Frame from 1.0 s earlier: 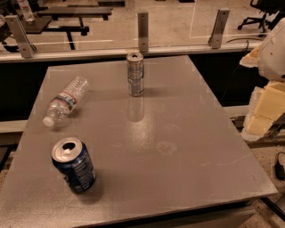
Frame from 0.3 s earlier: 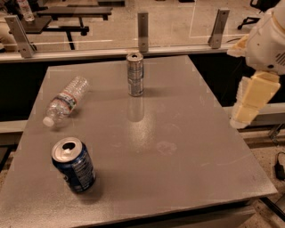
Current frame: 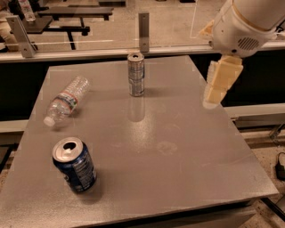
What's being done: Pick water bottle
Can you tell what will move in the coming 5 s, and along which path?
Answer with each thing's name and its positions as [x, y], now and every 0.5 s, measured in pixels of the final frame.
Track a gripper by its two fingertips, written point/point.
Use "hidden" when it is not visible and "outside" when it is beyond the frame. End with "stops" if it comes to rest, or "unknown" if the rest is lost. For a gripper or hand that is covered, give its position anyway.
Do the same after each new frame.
clear plastic water bottle: [67, 101] [67, 101] [67, 101] [67, 101] [67, 101] [67, 101] [67, 101] [66, 99] [65, 92] [53, 71] [40, 49]
robot gripper: [209, 106]/[199, 35] [171, 88]/[150, 24] [137, 83]/[106, 22] [116, 88]/[74, 42] [101, 94]/[49, 64] [93, 103]/[37, 82] [85, 108]/[42, 94] [77, 109]/[49, 99] [74, 102]/[49, 92] [63, 83]/[35, 68] [51, 64]/[21, 45]

